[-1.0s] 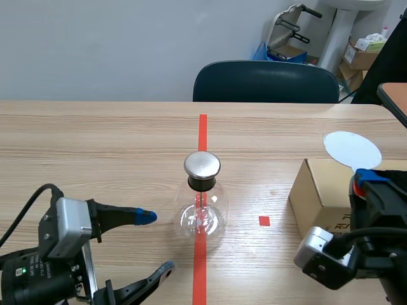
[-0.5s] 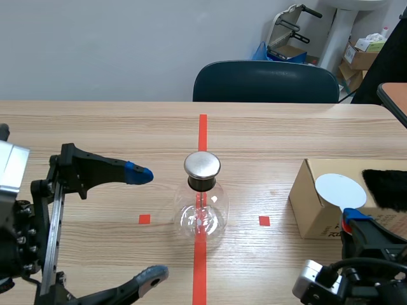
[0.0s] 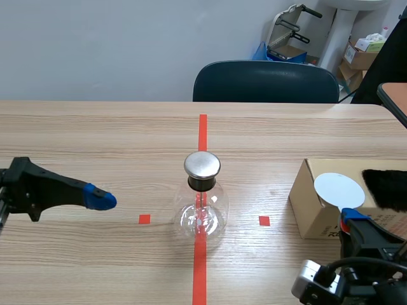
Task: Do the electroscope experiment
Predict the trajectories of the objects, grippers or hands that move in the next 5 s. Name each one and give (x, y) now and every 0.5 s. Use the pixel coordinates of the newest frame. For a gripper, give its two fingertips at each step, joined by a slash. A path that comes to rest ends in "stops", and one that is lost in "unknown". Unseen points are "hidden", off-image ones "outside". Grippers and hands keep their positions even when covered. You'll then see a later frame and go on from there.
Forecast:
robot's left gripper: (112, 209)/outside (93, 188)/(78, 287) (93, 188)/(81, 285) (92, 195)/(83, 274) (92, 195)/(83, 273) (92, 195)/(83, 273) (92, 195)/(83, 273) (92, 195)/(83, 273) (92, 196)/(84, 274) (92, 196)/(84, 274) (94, 198)/(88, 275)
robot's right gripper: (345, 220)/(346, 219) (337, 234)/(355, 203) (333, 240)/(360, 195) (357, 280)/(406, 231) (361, 283)/outside stops

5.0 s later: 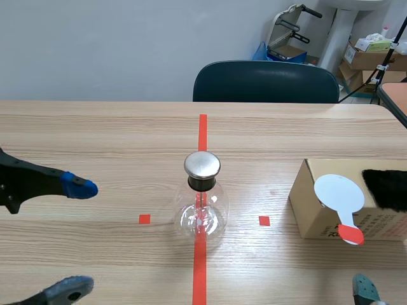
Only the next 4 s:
robot's left gripper: (94, 198)/(88, 275) (106, 163)/(132, 210) (68, 153)/(114, 178) outside/(60, 174) outside/(44, 190) outside/(53, 181) outside/(54, 170) stops
robot's right gripper: (361, 283)/outside (361, 283)/outside (370, 299)/outside (343, 210)/outside (275, 138)/(329, 88) (243, 135)/(301, 96) (243, 138)/(301, 99) (243, 139)/(301, 100) (244, 145)/(301, 106)

